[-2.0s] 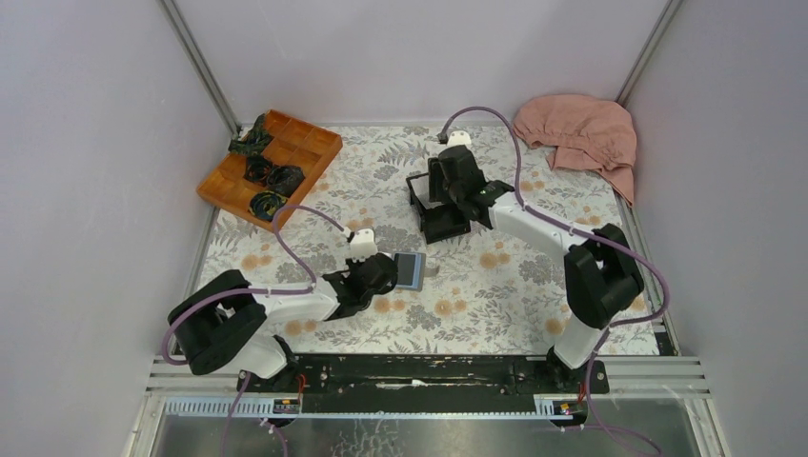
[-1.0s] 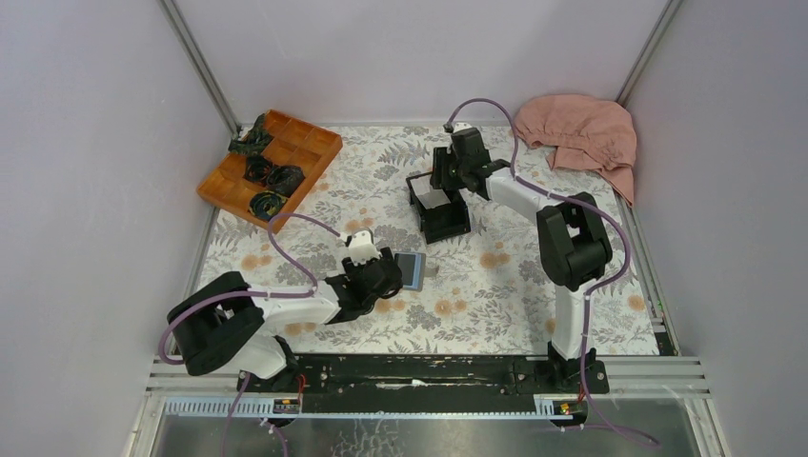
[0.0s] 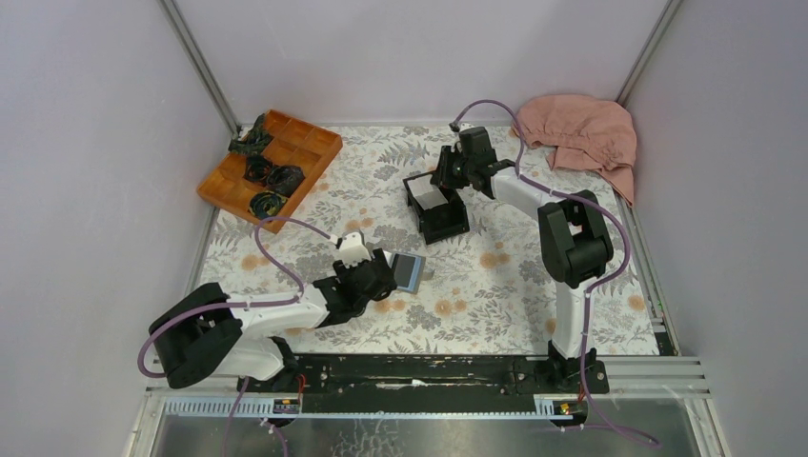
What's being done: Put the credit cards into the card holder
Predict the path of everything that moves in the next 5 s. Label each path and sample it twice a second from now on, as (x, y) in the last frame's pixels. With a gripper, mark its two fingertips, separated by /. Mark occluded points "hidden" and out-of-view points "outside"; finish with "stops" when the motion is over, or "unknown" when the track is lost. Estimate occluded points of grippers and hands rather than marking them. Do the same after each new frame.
black credit card: hidden hidden hidden hidden hidden hidden (439, 187) (440, 185) (443, 190) (442, 231) (428, 279)
robot's left gripper: (366, 279)/(390, 272) (366, 278)/(390, 271) (365, 277)/(390, 270) (365, 277)/(390, 270) (365, 277)/(390, 270) (365, 278)/(390, 270) (365, 278)/(390, 271) (362, 274)/(389, 266) (356, 260)/(386, 255) (373, 250)/(404, 257) (403, 261)/(428, 278)
robot's right gripper: (431, 181)/(437, 182) (434, 181)/(437, 181) (434, 182)/(442, 183) (431, 184)/(441, 185) (432, 183)/(434, 183) (433, 183)/(434, 183) (435, 181)/(436, 181) (441, 179)/(441, 179) (447, 180)/(447, 180) (450, 226)/(450, 226) (437, 269)/(437, 269)

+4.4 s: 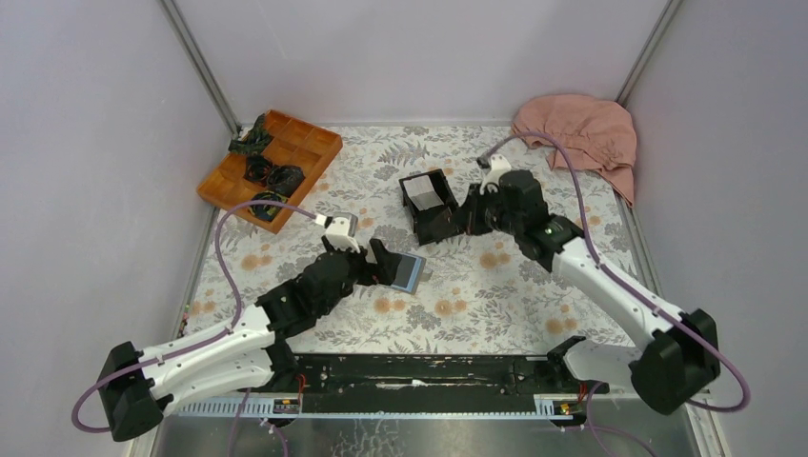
black credit card: (444, 223) (429, 277) (422, 287) (419, 294) (418, 291) (413, 276) (412, 270) (412, 264) (412, 263) (415, 264) (418, 267)
robot's left gripper: (369, 251)/(401, 255) (401, 258)/(426, 275) (417, 275)/(428, 287) (422, 280)/(423, 281) (422, 279)/(422, 279) (411, 263)/(411, 263) (407, 251)/(407, 251) (409, 251)/(409, 251) (409, 248)/(409, 248) (390, 242)/(401, 242) (392, 256)/(394, 256)
robot's right gripper: (451, 217)/(451, 217) (438, 267)/(438, 267) (431, 273)/(431, 273) (430, 276)/(430, 276) (429, 273)/(430, 272) (429, 258)/(434, 255) (431, 266)/(436, 264) (424, 258)/(428, 257) (418, 259)/(419, 259) (419, 261)/(419, 261) (424, 263)/(424, 263)

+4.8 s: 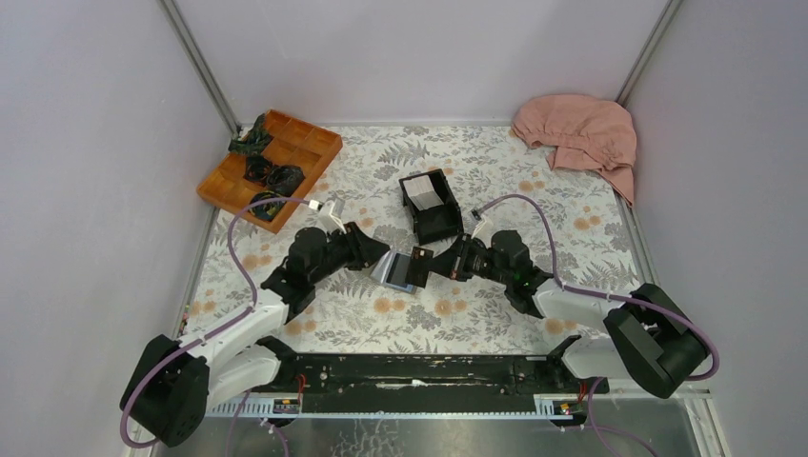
robot's left gripper: (384, 245)/(389, 245) (408, 263)/(408, 263) (401, 267)/(401, 267) (389, 259)/(389, 259) (378, 259)/(378, 259) (373, 265)/(373, 265) (377, 266)/(377, 266) stops

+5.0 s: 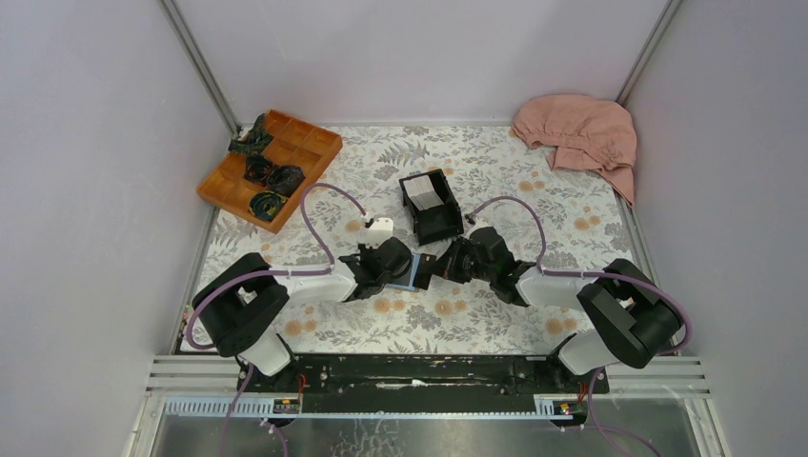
black credit card: (424, 271) (422, 272) (418, 273) (413, 273) (408, 271) (406, 270) (404, 268) (401, 266) (399, 264) stops
robot's left gripper: (381, 267)/(381, 267) (381, 267)/(381, 267) (381, 267)/(381, 267) (381, 267)/(381, 267) (381, 267)/(381, 267) (378, 272)/(378, 272) (373, 271)/(373, 271) (371, 274)/(371, 274) (368, 278)/(368, 278) stops
robot's right gripper: (429, 268)/(429, 268) (427, 271)/(427, 271) (424, 270)/(424, 270) (421, 270)/(421, 270) (414, 265)/(414, 265) (414, 267)/(414, 267) (413, 267)/(413, 267) (407, 259)/(407, 259) (401, 261)/(401, 261) (396, 261)/(396, 261) (394, 263)/(394, 263)

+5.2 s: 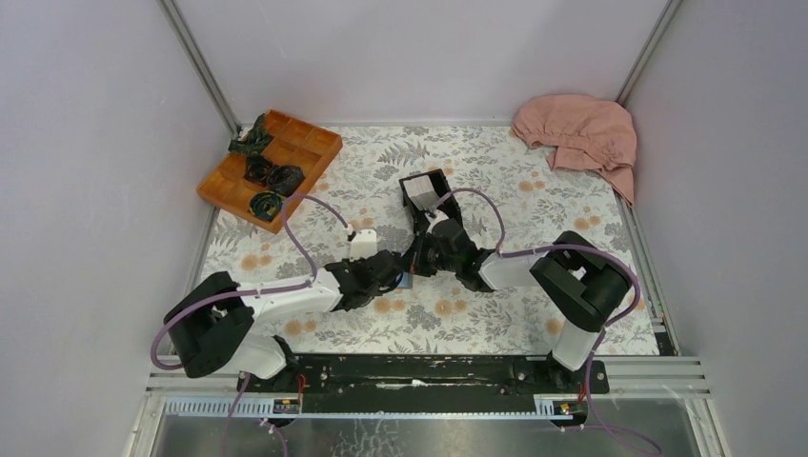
robot's left gripper: (366, 283)/(366, 283) (363, 288)/(363, 288) (359, 290)/(359, 290) (360, 290)/(360, 290) (363, 281)/(363, 281) (359, 276)/(359, 276) (354, 271)/(354, 271) stops

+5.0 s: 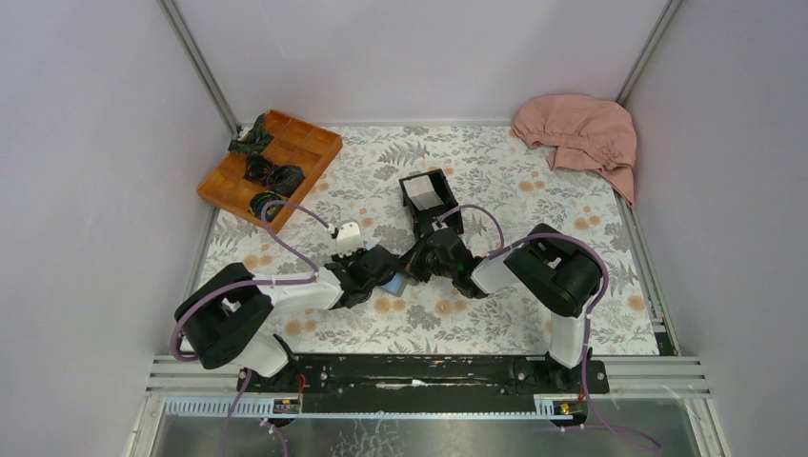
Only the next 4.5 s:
robot's left gripper: (359, 268)/(359, 268) (360, 268)/(360, 268) (360, 268)/(360, 268) (359, 269)/(359, 269) (359, 270)/(359, 270) (353, 274)/(358, 272) (339, 274)/(353, 269) (327, 264)/(337, 258) (332, 262)/(339, 258) (341, 259)/(342, 259)

